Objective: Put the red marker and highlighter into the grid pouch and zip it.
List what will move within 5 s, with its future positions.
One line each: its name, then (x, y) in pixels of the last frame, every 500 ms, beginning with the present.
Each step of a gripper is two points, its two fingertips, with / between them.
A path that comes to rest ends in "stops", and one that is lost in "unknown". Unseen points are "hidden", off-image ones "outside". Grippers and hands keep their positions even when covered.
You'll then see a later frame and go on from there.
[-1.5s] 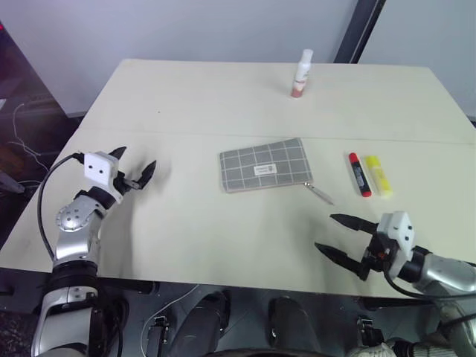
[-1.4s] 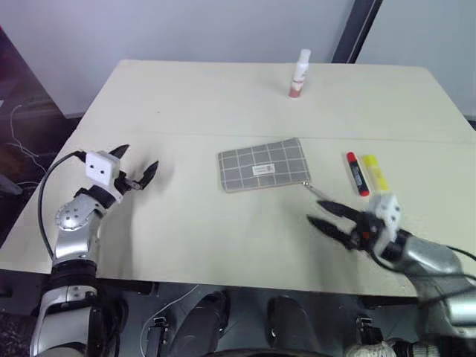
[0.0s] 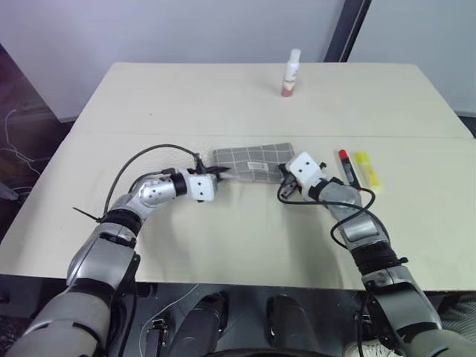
red marker: (350, 171) (349, 171) (349, 171) (350, 171) (350, 171) (349, 171) (347, 170) (347, 170) (329, 177) (307, 187) (302, 190)
left gripper: (231, 168)/(226, 178) (228, 171)/(224, 180) (228, 173)/(224, 181) (231, 173)/(226, 181) (235, 173)/(230, 183) (234, 176)/(230, 185) (231, 178)/(227, 186) (229, 179)/(225, 188) (229, 179)/(225, 188) (231, 177)/(227, 185) (236, 176)/(232, 184)
right gripper: (281, 164)/(278, 167) (302, 170)/(286, 181) (312, 178)/(297, 189) (280, 177)/(276, 181) (246, 178)/(242, 183) (271, 175)/(258, 182) (331, 165)/(305, 177) (350, 172)/(332, 178) (339, 184)/(328, 189) (322, 195)/(315, 201) (317, 194)/(311, 202)

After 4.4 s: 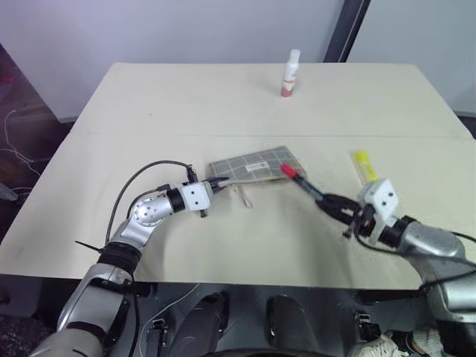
grey grid pouch: (258, 166) (262, 163) (270, 170) (272, 177) (268, 172) (271, 173) (269, 173) (274, 173) (276, 175) (278, 177) (282, 181)
red marker: (306, 186) (307, 191) (280, 187) (271, 185) hidden hidden hidden hidden hidden hidden hidden
yellow highlighter: (367, 171) (367, 171) (366, 170) (368, 171) (362, 170) (364, 170) (309, 160) (306, 195) (299, 190) (291, 187) (289, 185)
left gripper: (230, 178)/(226, 186) (234, 175)/(230, 183) (244, 178)/(239, 187) (245, 181)/(240, 189) (236, 176)/(231, 185) (239, 177)/(234, 186) (237, 178)/(234, 187) (242, 175)/(238, 184) (245, 178)/(240, 186) (247, 181)/(242, 190) (251, 183)/(246, 192)
right gripper: (322, 195)/(315, 201) (324, 196)/(318, 204) (289, 187)/(285, 193) (280, 181)/(269, 198) (351, 163)/(325, 182) (366, 170)/(352, 175) (324, 167)/(310, 177) (317, 195)/(308, 207) (310, 188)/(299, 208) (303, 183)/(290, 212) (293, 188)/(276, 214)

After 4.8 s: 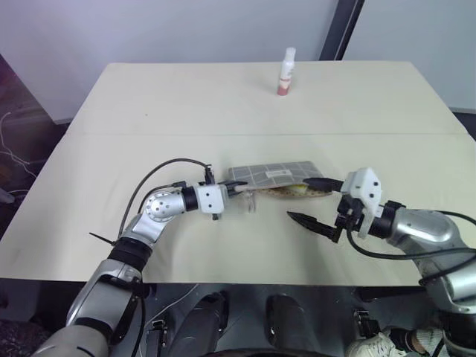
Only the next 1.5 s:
grey grid pouch: (279, 178) (288, 184) stops
left gripper: (248, 182)/(244, 191) (256, 185)/(249, 194) stops
right gripper: (303, 180)/(286, 212) (277, 199)/(260, 217) (257, 198)/(239, 210) (266, 199)/(263, 202)

